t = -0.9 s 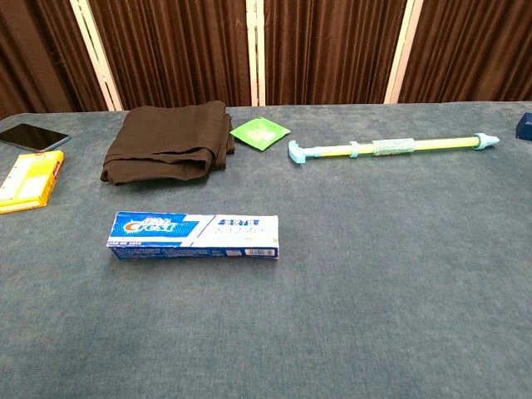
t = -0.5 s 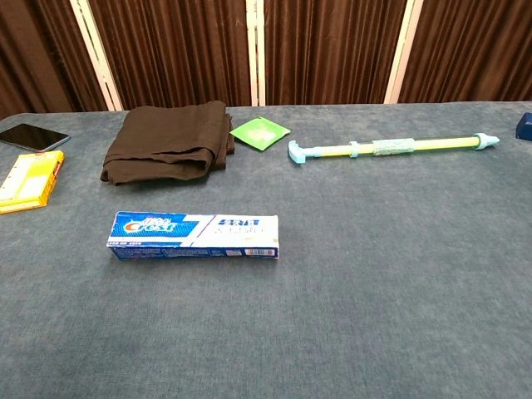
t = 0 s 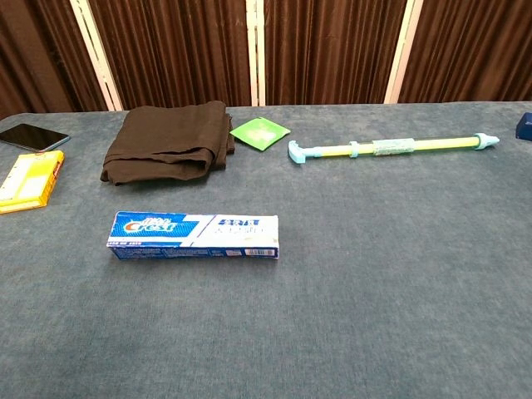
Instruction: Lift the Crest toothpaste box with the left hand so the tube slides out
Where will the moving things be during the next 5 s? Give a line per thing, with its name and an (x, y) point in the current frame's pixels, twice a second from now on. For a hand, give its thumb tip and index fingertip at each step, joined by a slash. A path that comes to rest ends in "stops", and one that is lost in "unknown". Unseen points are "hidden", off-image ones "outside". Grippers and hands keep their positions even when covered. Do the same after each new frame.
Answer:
Crest toothpaste box: (194, 235) (194, 235) (194, 235) (194, 235) (194, 235) (194, 235) (194, 228) (172, 187) (119, 131) (96, 68) (96, 45)
Crest toothpaste tube: hidden hidden hidden hidden hidden hidden hidden hidden (150, 146) (224, 180) (220, 205)
left robot hand: outside outside (5, 209)/(65, 106) (94, 248)/(152, 159) (130, 265)/(180, 192) (151, 258)/(185, 209) (159, 247)/(185, 203) (123, 198)/(159, 157) (64, 126)/(117, 91) (40, 50)/(106, 29) (23, 25)/(86, 0)

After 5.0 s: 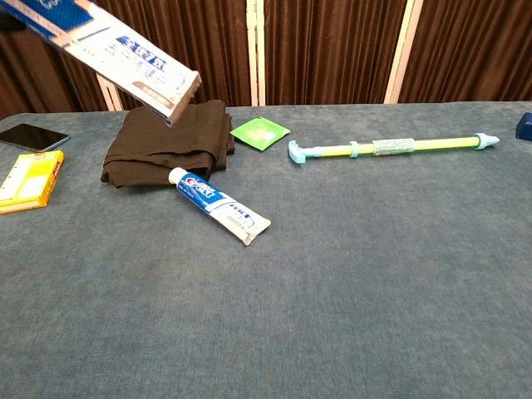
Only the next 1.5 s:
Crest toothpaste box: (96, 45) (141, 152) (170, 222) (184, 241)
left robot hand: (23, 25)/(86, 0) (82, 157)/(140, 113) (97, 226)/(156, 153) (77, 230)/(137, 132)

